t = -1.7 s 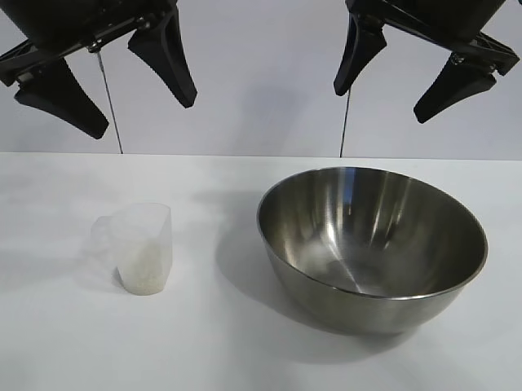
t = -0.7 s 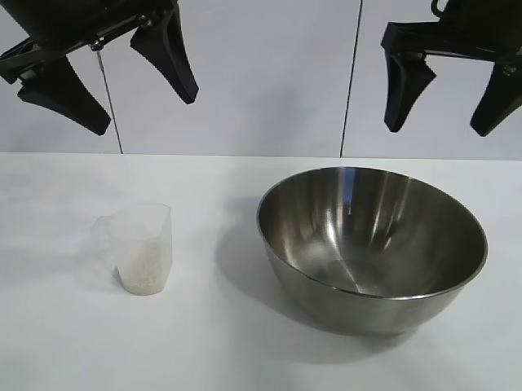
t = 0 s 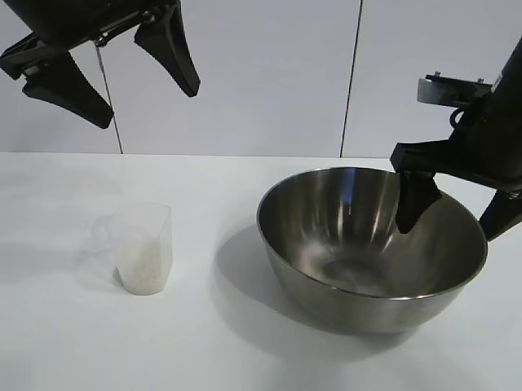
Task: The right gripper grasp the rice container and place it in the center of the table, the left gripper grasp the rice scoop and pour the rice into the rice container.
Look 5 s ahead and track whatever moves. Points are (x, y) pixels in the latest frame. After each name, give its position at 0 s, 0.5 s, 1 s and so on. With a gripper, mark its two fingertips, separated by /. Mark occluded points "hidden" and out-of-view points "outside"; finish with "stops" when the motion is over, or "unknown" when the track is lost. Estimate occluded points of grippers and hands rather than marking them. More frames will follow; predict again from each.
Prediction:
stainless steel bowl: (372, 248) (359, 240) (346, 231) (322, 229) (296, 232) (292, 232) stops
left gripper: (107, 126)/(193, 95) (107, 126)/(192, 96) (106, 126)/(192, 97) (105, 128)/(191, 101) (103, 131)/(188, 107) (103, 130)/(185, 113) (102, 88)/(180, 75) (75, 22)/(154, 15) (45, 1)/(98, 5) (1, 57)/(36, 31) (11, 157)/(48, 143)
right gripper: (403, 231)/(485, 239) (409, 234)/(465, 238) (414, 237)/(444, 238) (401, 240)/(416, 238) (372, 236)/(392, 234) (352, 214)/(399, 222) (354, 152)/(436, 175) (384, 106)/(471, 136) (394, 102)/(481, 134) stops

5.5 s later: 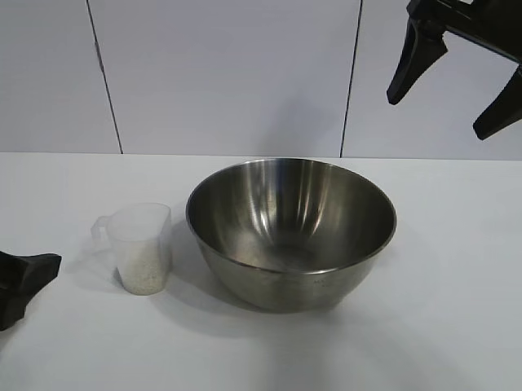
clear plastic measuring cup: (139, 247) (139, 247) (141, 246) (148, 245) (149, 242) (135, 238) (126, 225) (138, 185) (173, 139) (227, 122) (247, 141)
left gripper: (20, 261)/(60, 260) (51, 259)/(93, 264) (78, 256)/(112, 261) (94, 239)/(120, 246) (104, 220)/(118, 227) (98, 212)/(104, 219) (92, 197)/(95, 205) (101, 156)/(103, 165) (146, 94)/(150, 103) (223, 68)/(227, 78) (264, 99)/(269, 106)

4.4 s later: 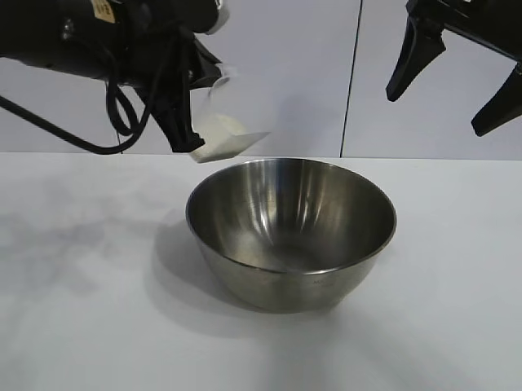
clear plastic measuring cup: (225, 120) (245, 139) (263, 156) (266, 154) (268, 148) (288, 124) (324, 77) hidden (158, 80) (135, 178) (131, 231)
left gripper: (219, 64)/(222, 74) (259, 95)/(264, 103) (297, 123)/(303, 130) (303, 127)/(308, 136) (306, 123)/(311, 133) (316, 89)/(319, 99) (328, 19)/(326, 32) outside (110, 49)/(116, 58) (94, 150)/(97, 161) (97, 206)/(101, 216)
right gripper: (391, 100)/(478, 134) (391, 100)/(478, 134) (392, 100)/(478, 134) (392, 102)/(477, 133) (392, 103)/(477, 133) (392, 102)/(477, 133) (392, 99)/(476, 130) (390, 93)/(473, 124) stops

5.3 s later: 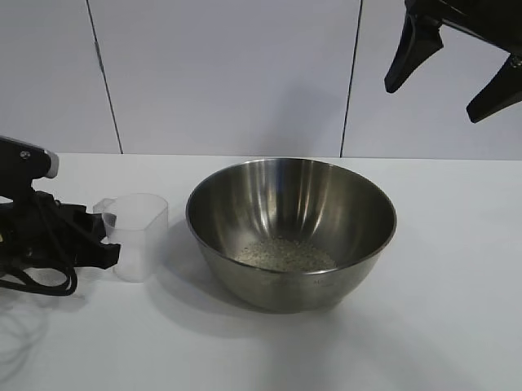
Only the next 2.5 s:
clear plastic measuring cup: (136, 235) (148, 238) stops
left gripper: (101, 215)/(106, 223) (76, 194)/(105, 216) (50, 134)/(75, 182) (10, 98)/(89, 93) (79, 119)/(151, 99) (111, 133)/(179, 107)

